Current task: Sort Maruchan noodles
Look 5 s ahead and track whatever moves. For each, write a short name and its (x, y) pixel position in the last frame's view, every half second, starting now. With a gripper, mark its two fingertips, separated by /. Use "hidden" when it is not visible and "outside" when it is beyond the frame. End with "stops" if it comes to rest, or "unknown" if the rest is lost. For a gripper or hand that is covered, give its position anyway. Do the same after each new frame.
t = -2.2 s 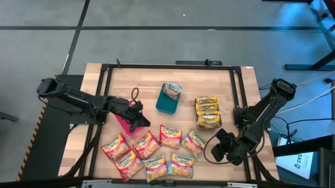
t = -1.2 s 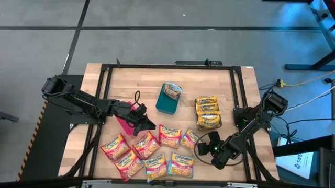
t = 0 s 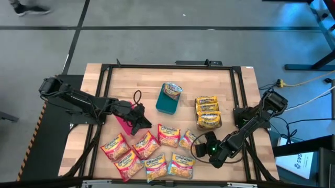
light blue noodle packet: (190, 142) (193, 135) (187, 109) (177, 98) (167, 92) (167, 92) (167, 95) stops
robot's left gripper: (152, 125)/(152, 127) (144, 119)/(144, 121) (141, 116)/(141, 118) (134, 108)/(135, 110) stops
robot's right gripper: (198, 148)/(198, 148) (197, 141)/(197, 141) (189, 113)/(189, 113) (180, 96)/(180, 96) (173, 93)/(173, 93) (172, 92)/(172, 92) (172, 96)/(172, 95) (171, 96)/(173, 92) (169, 93)/(172, 89) (170, 90)/(172, 86) (171, 93)/(172, 90)

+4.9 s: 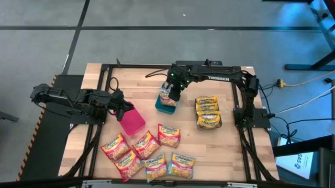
light blue noodle packet: (168, 97) (168, 97) (169, 96) (169, 96) (169, 95) (169, 95) (167, 94) (165, 93) (163, 92) (161, 91) (160, 93)
robot's right gripper: (171, 93)/(172, 89) (171, 91)/(171, 91) (165, 80)/(165, 80) (169, 87)/(170, 83) (169, 93)/(172, 87) (170, 93)/(171, 91) (170, 92)/(170, 92) (166, 85)/(166, 85) (167, 86)/(167, 86) (166, 87)/(166, 87) (163, 88)/(163, 88)

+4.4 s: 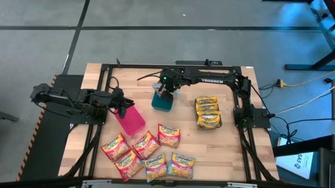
light blue noodle packet: (161, 91) (160, 93) (160, 95) (159, 97) (158, 99) (157, 102) (156, 104) (155, 107) stops
robot's right gripper: (166, 87)/(166, 87) (163, 86)/(164, 86) (165, 95)/(165, 95) (162, 95)/(163, 93) (165, 104)/(167, 101) (161, 111)/(162, 107) (158, 115)/(159, 112) (159, 119)/(160, 115) (167, 121)/(168, 117) (174, 109)/(175, 105) (165, 106)/(167, 103)

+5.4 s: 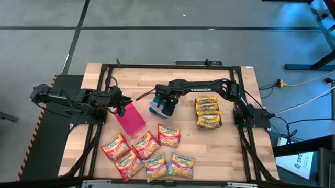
light blue noodle packet: (159, 109) (161, 109) (163, 109) stops
pink noodle packet: (115, 148) (115, 148) (115, 148) (115, 148) (115, 148) (115, 148) (115, 148) (115, 148) (115, 149) (110, 140) (112, 127)
robot's left gripper: (132, 99)/(133, 101) (131, 99)/(132, 101) (131, 99)/(132, 101) (132, 99)/(133, 101) (132, 105)/(133, 108) (123, 134)/(122, 136) (113, 137)/(114, 139) (114, 139)/(115, 141) (113, 141)/(113, 141) (109, 143)/(109, 143) (115, 128)/(115, 128)
robot's right gripper: (170, 107)/(171, 104) (174, 104)/(176, 100) (180, 97)/(181, 95) (188, 116)/(188, 114) (190, 140)/(190, 137) (190, 154)/(191, 151) (191, 157)/(192, 155) (190, 158)/(191, 155) (190, 158)/(191, 155) (188, 155)/(189, 153) (185, 154)/(187, 152)

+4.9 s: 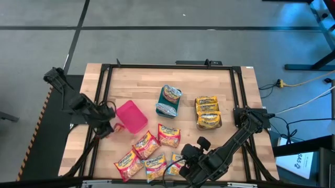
pink noodle packet: (110, 130) (117, 117) (124, 109) (129, 109) (127, 110) stops
robot's left gripper: (113, 132)/(113, 132) (119, 117)/(119, 117) (123, 108)/(123, 108) (126, 108)/(126, 108) (124, 108)/(124, 108) (125, 108)/(125, 108) (125, 106)/(126, 106) (125, 105)/(126, 106) (122, 127)/(122, 129) (118, 151)/(118, 153) (121, 155)/(122, 158)
robot's right gripper: (186, 155)/(187, 152) (183, 157)/(184, 154) (181, 155)/(182, 153) (180, 155)/(182, 152) stops

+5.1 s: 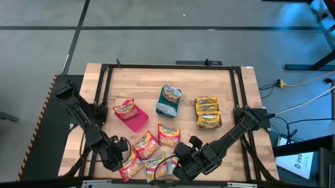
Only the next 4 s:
pink noodle packet: (129, 165) (129, 166) (129, 166) (127, 161) (127, 147) (129, 128) (130, 119) (129, 118) (129, 116)
robot's left gripper: (122, 156)/(123, 159) (124, 156)/(125, 162) (126, 157)/(126, 159) (123, 155)/(123, 155) (125, 143)/(125, 143) (128, 122)/(128, 122) (129, 114)/(129, 114) (126, 112)/(126, 112) (125, 111)/(125, 111)
robot's right gripper: (178, 157)/(180, 154) (178, 157)/(180, 154) (178, 157)/(180, 154) (178, 156)/(180, 154) (175, 156)/(177, 153) (174, 156)/(175, 153) stops

